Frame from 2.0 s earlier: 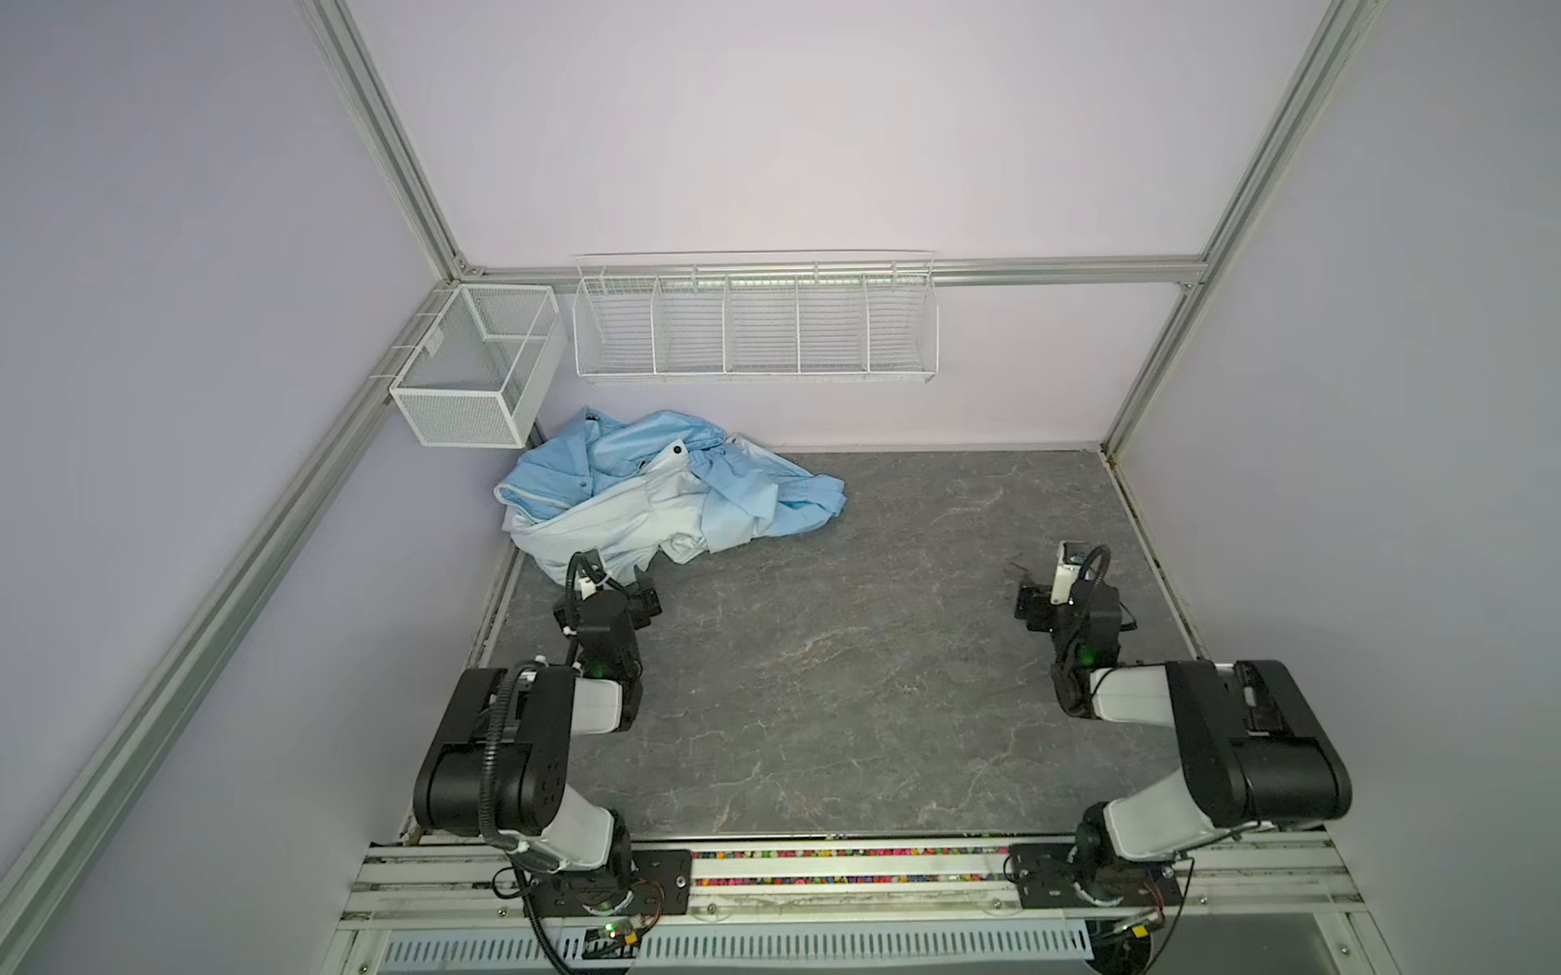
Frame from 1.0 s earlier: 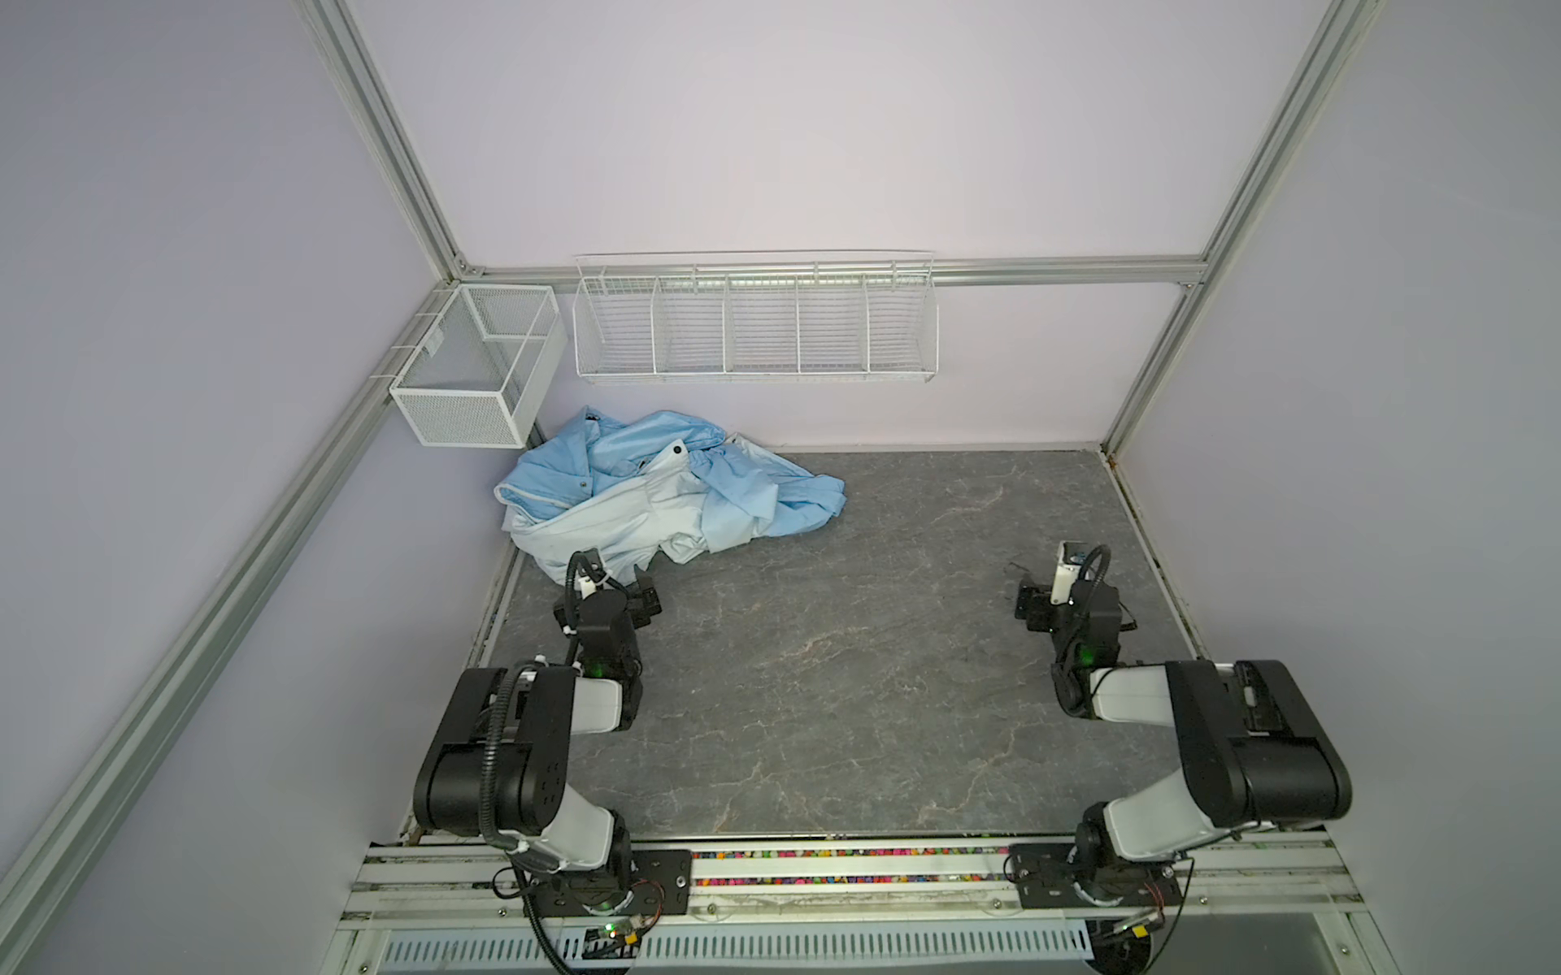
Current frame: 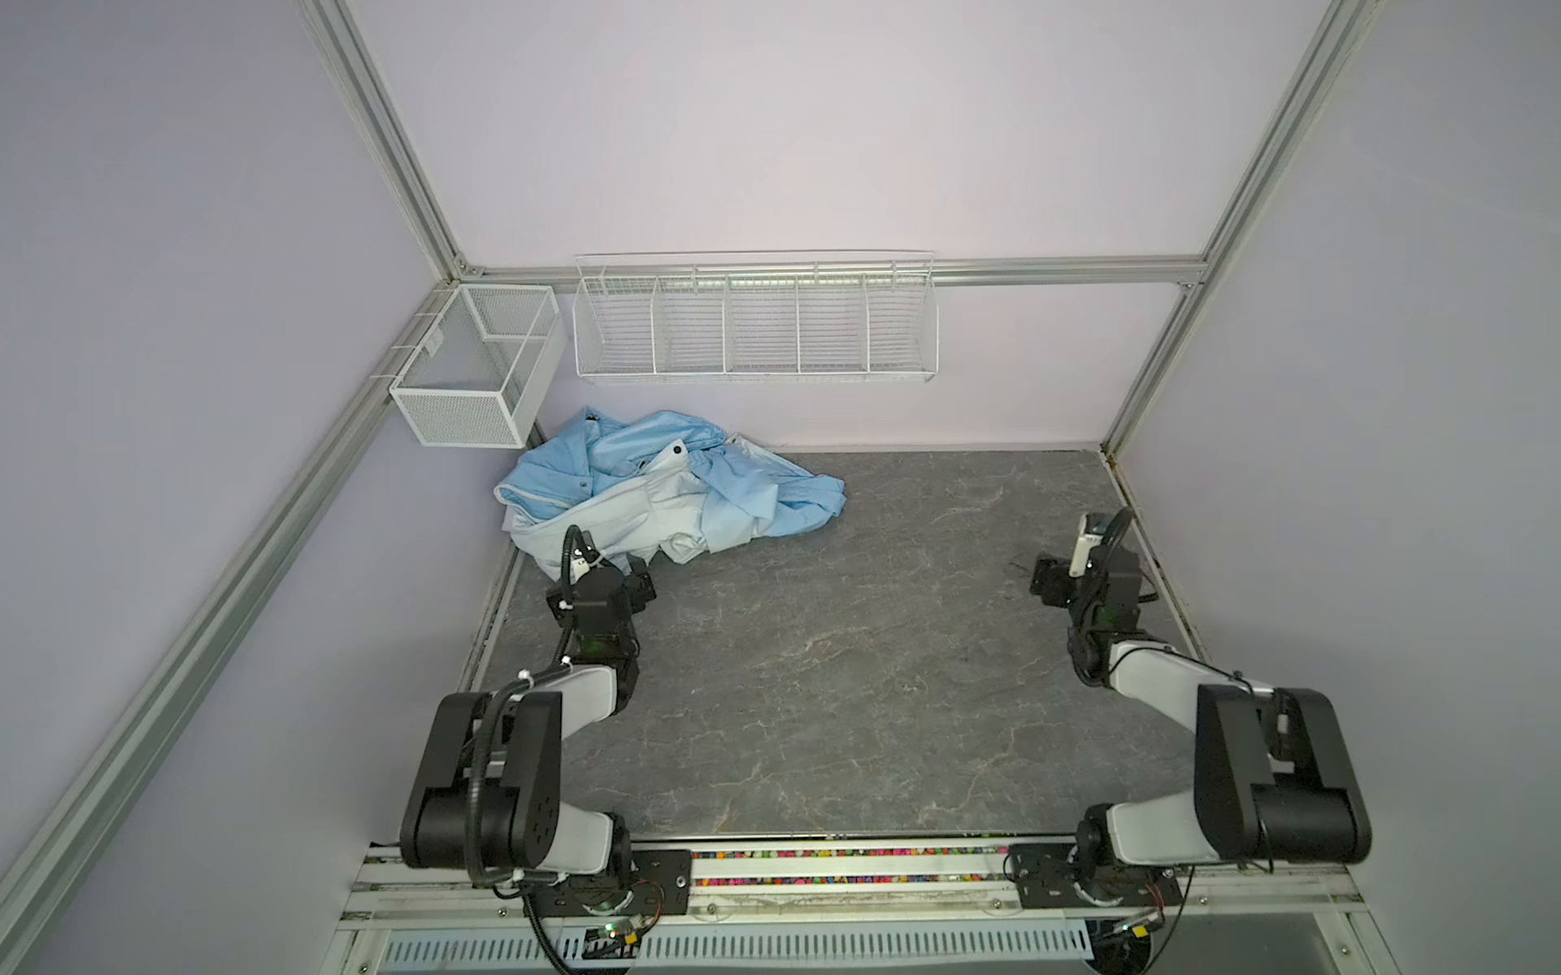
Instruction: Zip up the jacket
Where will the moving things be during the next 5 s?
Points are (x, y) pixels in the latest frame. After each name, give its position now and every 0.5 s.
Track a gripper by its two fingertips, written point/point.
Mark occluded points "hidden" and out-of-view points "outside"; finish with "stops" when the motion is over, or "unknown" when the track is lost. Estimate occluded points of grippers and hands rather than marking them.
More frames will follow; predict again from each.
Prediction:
light blue and white jacket: (661, 492) (661, 492) (661, 492) (661, 492) (661, 492) (661, 492) (710, 504) (793, 524) stops
robot's left gripper: (567, 578)/(627, 557) (516, 532)/(574, 490) (513, 518)/(556, 467) (608, 531)/(640, 493) (724, 521)/(750, 492) (775, 495)/(775, 494) (873, 456)/(874, 456) (928, 487)/(956, 482) (830, 444)/(868, 442) (670, 475)/(731, 454) (690, 558)/(734, 527)
robot's right gripper: (1044, 555)/(1098, 563) (1139, 472)/(1201, 500) (1103, 494)/(1143, 531) (918, 501)/(957, 523) (838, 516)/(878, 531) (868, 517)/(908, 532) (901, 516)/(941, 534) (955, 545)/(1000, 566) (928, 567)/(975, 585) (885, 581)/(932, 598) (878, 596)/(923, 620)

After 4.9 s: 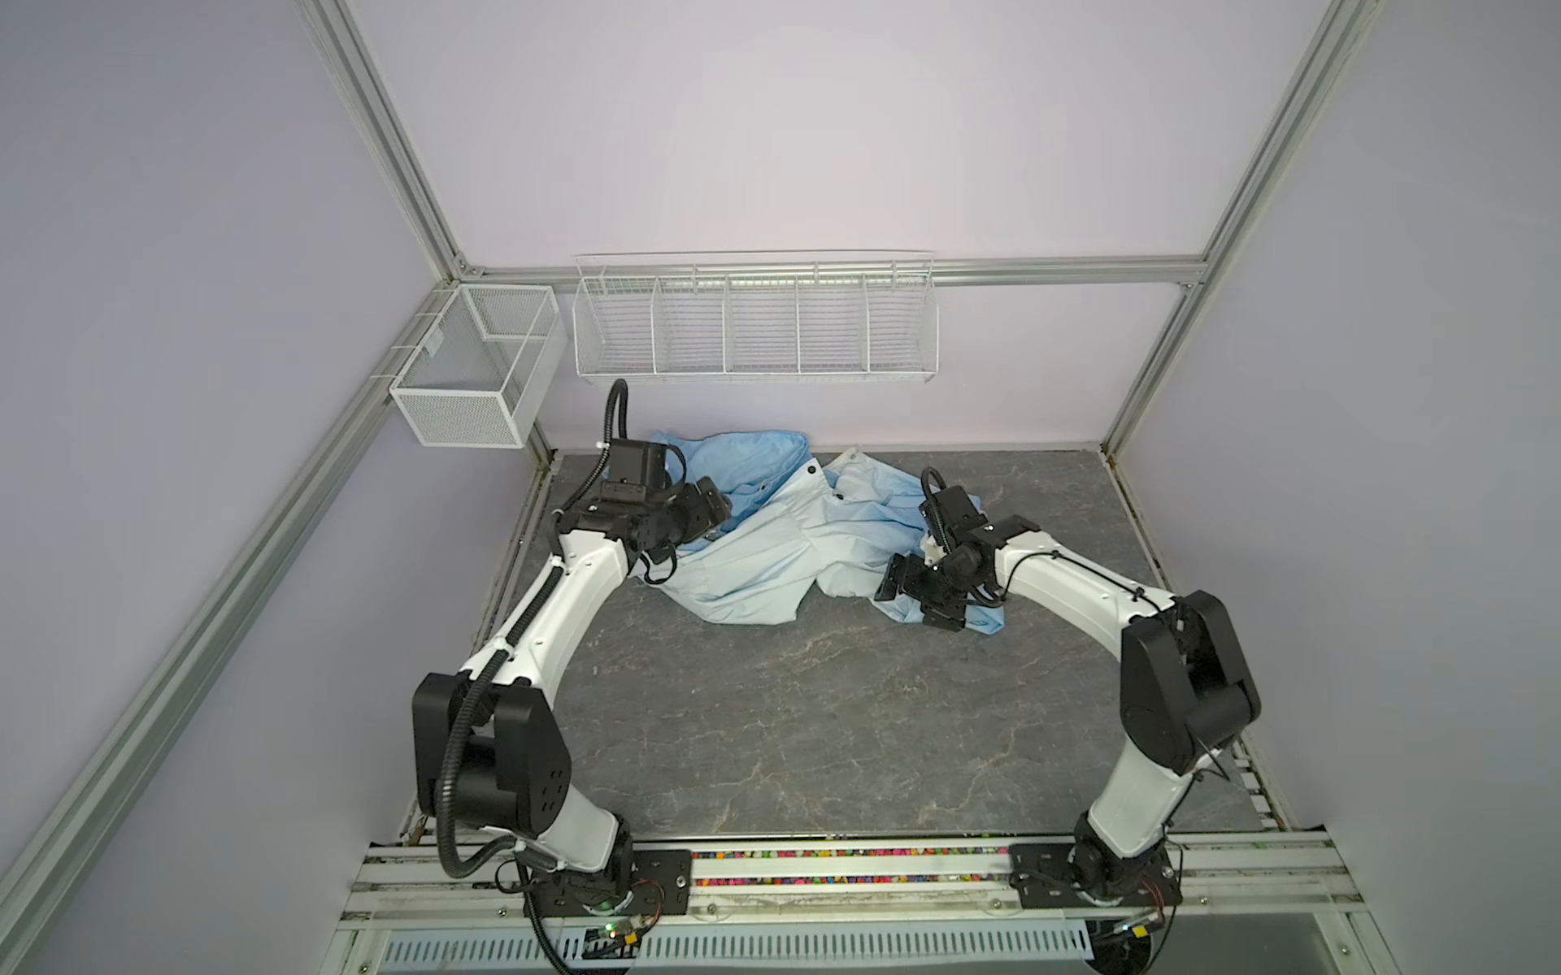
light blue and white jacket: (793, 526) (793, 526) (801, 524) (814, 519) (826, 519) (833, 523) (842, 508) (852, 482) (867, 542) (873, 575) (876, 592)
robot's left gripper: (684, 535)/(729, 505) (722, 564)/(767, 536) (751, 574)/(774, 560) (756, 519)/(758, 518) (733, 529)/(774, 522) (781, 552)/(817, 552) (784, 494)/(786, 494) (707, 383)/(709, 383) (747, 445)/(748, 445) (818, 521)/(852, 519) (720, 561)/(757, 546)
robot's right gripper: (877, 597)/(923, 620) (884, 598)/(928, 623) (906, 600)/(914, 604) (936, 534)/(938, 534) (950, 493)/(952, 493) (949, 508)/(951, 509) (975, 463)/(976, 464) (1075, 396)/(1077, 398) (1105, 443)/(1108, 445) (1054, 491)/(1091, 519) (878, 535)/(917, 549)

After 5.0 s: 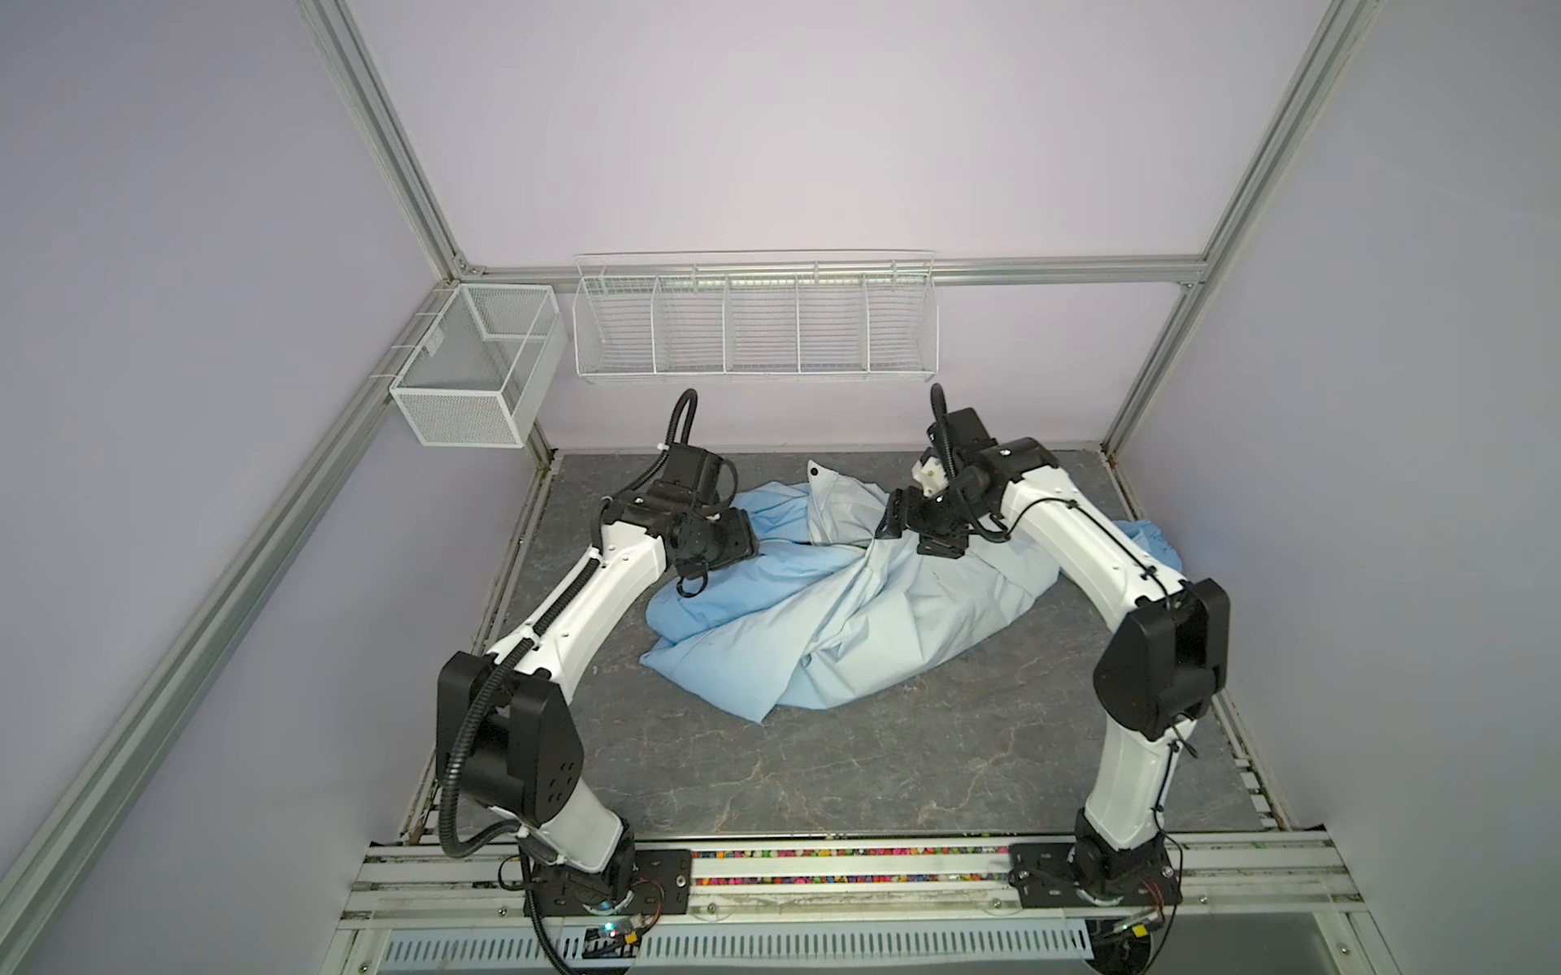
light blue and white jacket: (876, 592) (878, 595) (885, 606) (884, 616) (885, 622) (874, 613) (835, 602) (803, 604) stops
robot's left gripper: (720, 561)/(757, 546) (708, 601)/(739, 581) (744, 539)/(775, 519) (809, 546)/(840, 529) (860, 516)/(865, 513) (848, 490)/(850, 489) (823, 431)/(825, 430) (859, 412)/(860, 411) (923, 503)/(948, 498) (781, 489)/(819, 477) (715, 589)/(746, 558)
robot's right gripper: (878, 535)/(917, 549) (875, 559)/(877, 560) (932, 617)/(943, 620) (951, 611)/(993, 630) (990, 596)/(1030, 622) (1019, 584)/(1045, 607) (904, 510)/(923, 527) (922, 484)/(946, 510) (964, 521)/(996, 543) (948, 496)/(985, 513) (872, 505)/(906, 516)

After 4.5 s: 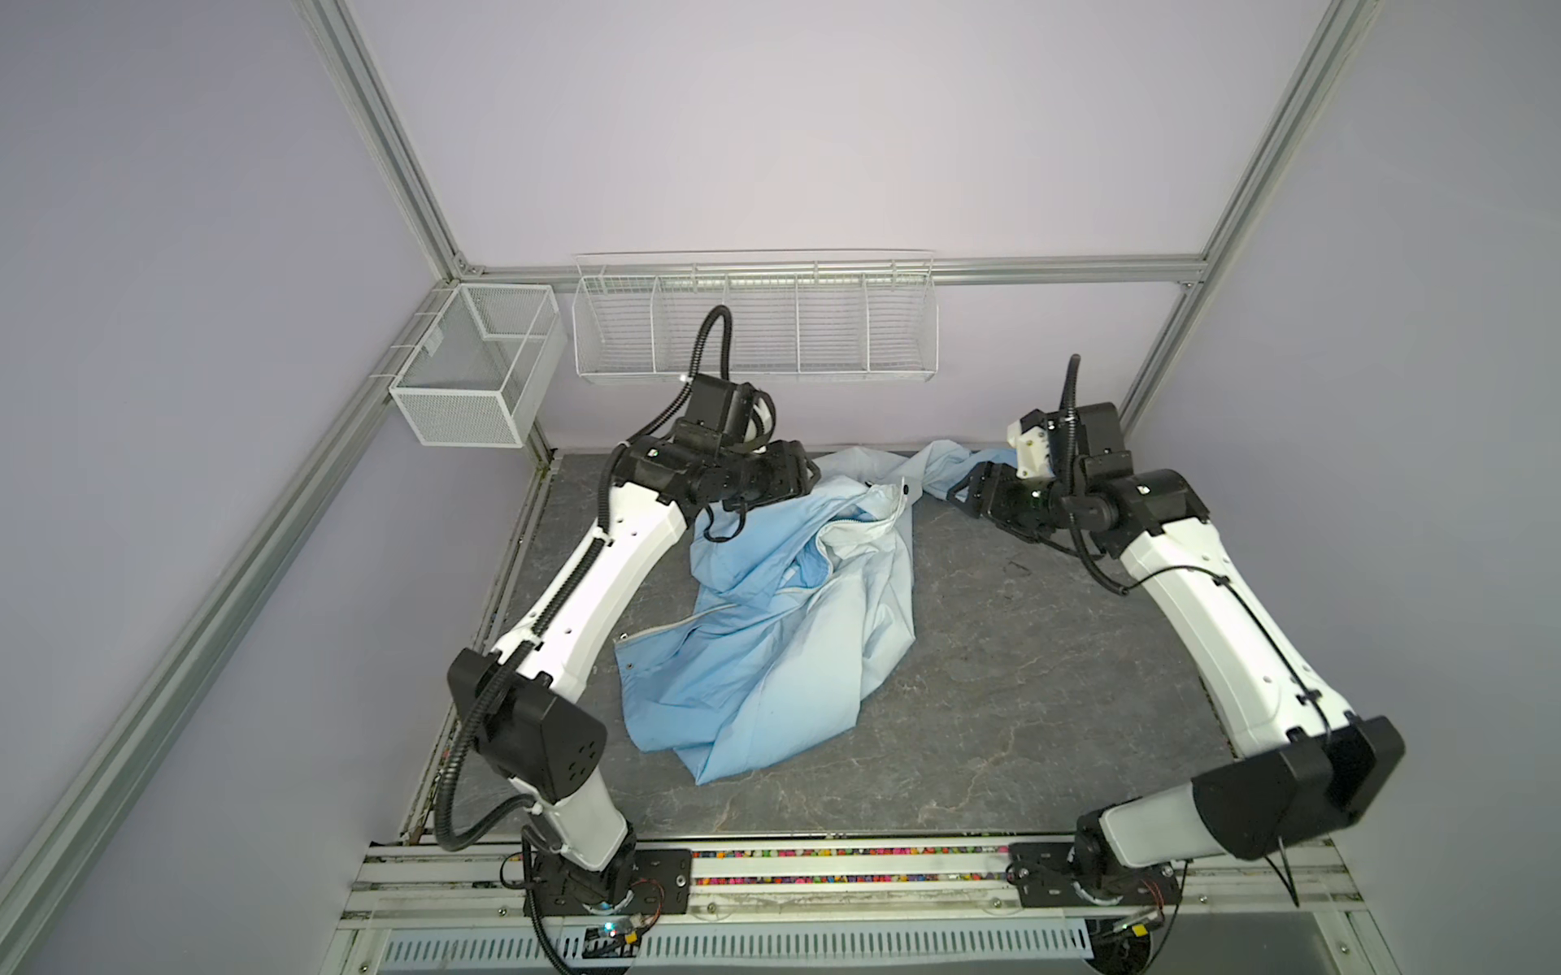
light blue and white jacket: (793, 614) (794, 612) (795, 610) (796, 604) (797, 596) (802, 593) (806, 595) (821, 597) (843, 596) (866, 595) (868, 595)
robot's left gripper: (781, 489)/(819, 477) (715, 589)/(746, 558) (720, 601)/(745, 567) (744, 542)/(745, 541) (790, 397)/(791, 397) (874, 401)/(875, 401) (881, 407)/(901, 396) (813, 419)/(854, 405) (751, 484)/(797, 469) (708, 609)/(750, 586) (650, 677)/(684, 640)
robot's right gripper: (948, 496)/(985, 513) (872, 505)/(906, 516) (884, 525)/(894, 528) (902, 563)/(907, 564) (909, 521)/(952, 527) (863, 453)/(907, 449) (875, 442)/(877, 442) (977, 468)/(979, 469) (1022, 501)/(1027, 506) (1030, 507)/(1060, 536) (972, 623)/(1008, 657)

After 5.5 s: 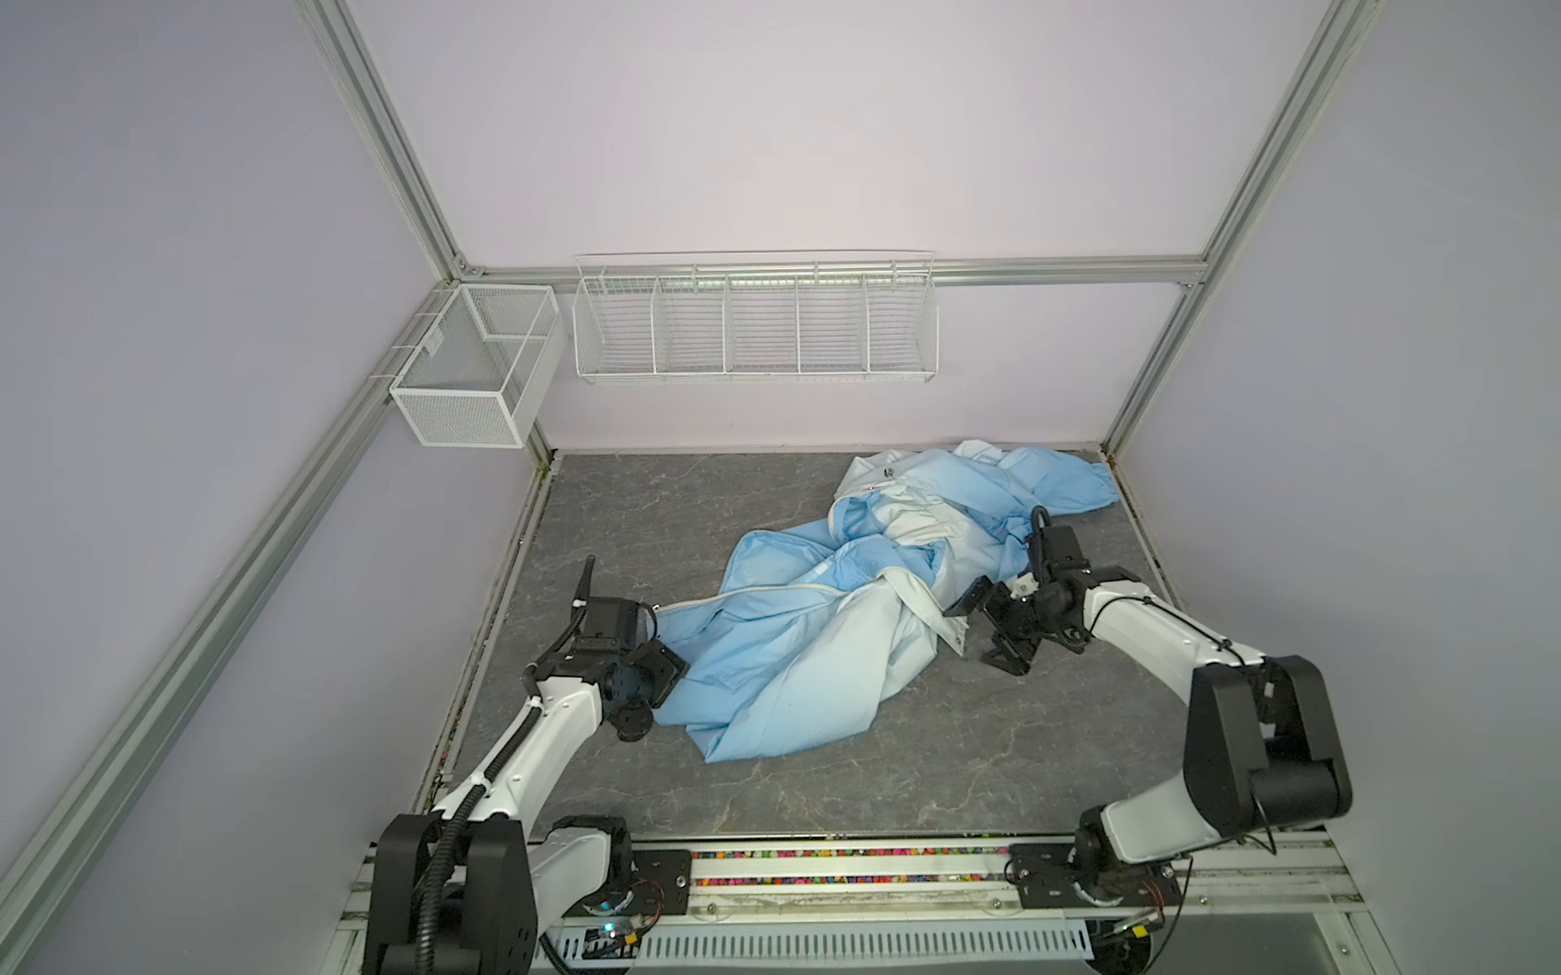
light blue and white jacket: (868, 595) (871, 592) (880, 584) (894, 581) (893, 583) (885, 587) (885, 587) (887, 586) (895, 585) (895, 587) (813, 568)
robot's left gripper: (653, 713)/(683, 670) (694, 658)/(700, 645) (736, 542)/(737, 541) (775, 591)/(776, 590) (741, 649)/(773, 636) (678, 595)/(717, 574) (749, 547)/(779, 532) (748, 551)/(783, 548) (758, 555)/(790, 560) (784, 552)/(785, 552) (745, 489)/(747, 489)
robot's right gripper: (945, 615)/(980, 658) (936, 602)/(950, 624) (1007, 515)/(1009, 517) (1055, 505)/(1057, 508) (1054, 509)/(1082, 532) (1045, 513)/(1084, 542) (945, 601)/(980, 624) (946, 595)/(979, 619) (971, 598)/(1003, 623) (951, 588)/(983, 612) (919, 500)/(944, 524)

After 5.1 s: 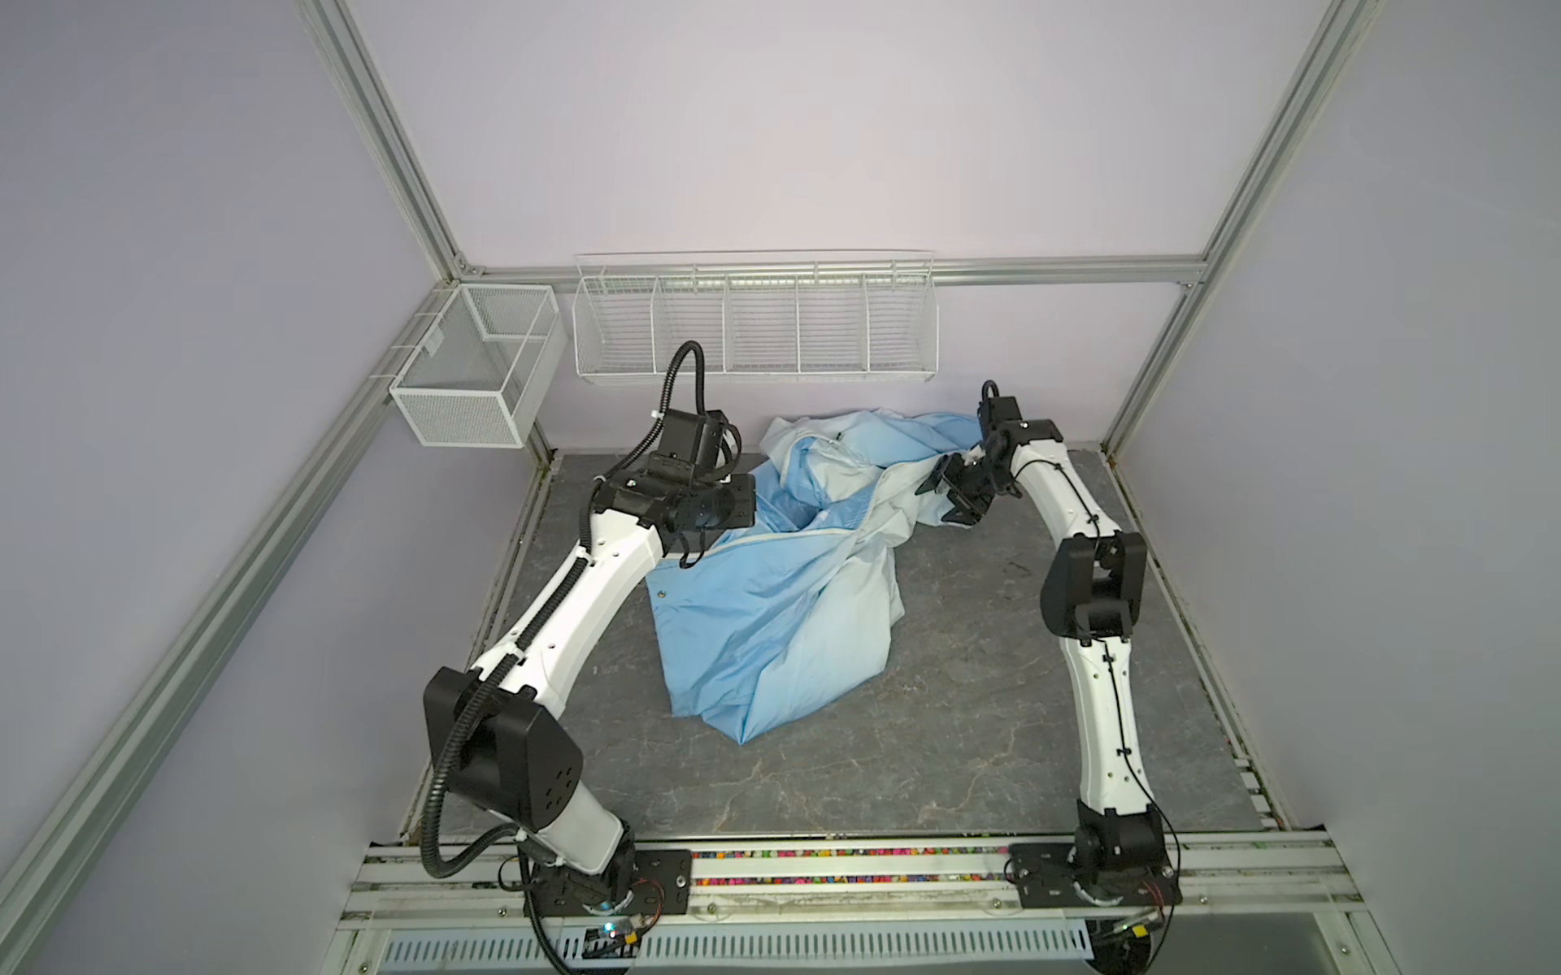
light blue and white jacket: (803, 565) (798, 590) (798, 590) (853, 558) (893, 553) (888, 563) (888, 564) (886, 571) (862, 610) (848, 624) (846, 624)
robot's left gripper: (745, 504)/(747, 504) (749, 557)/(750, 556) (749, 553)/(750, 552) (742, 544)/(744, 544) (709, 631)/(737, 624) (719, 556)/(756, 545) (763, 536)/(795, 531) (787, 500)/(788, 500) (738, 397)/(740, 396) (729, 413)/(731, 413) (717, 410)/(718, 410)
robot's right gripper: (919, 493)/(944, 518) (846, 534)/(879, 559) (809, 551)/(819, 559) (1009, 461)/(1011, 463) (977, 506)/(1004, 524) (967, 477)/(1008, 497) (901, 576)/(944, 591) (915, 606)/(954, 620) (962, 608)/(1004, 620) (896, 558)/(933, 556) (876, 634)/(908, 646)

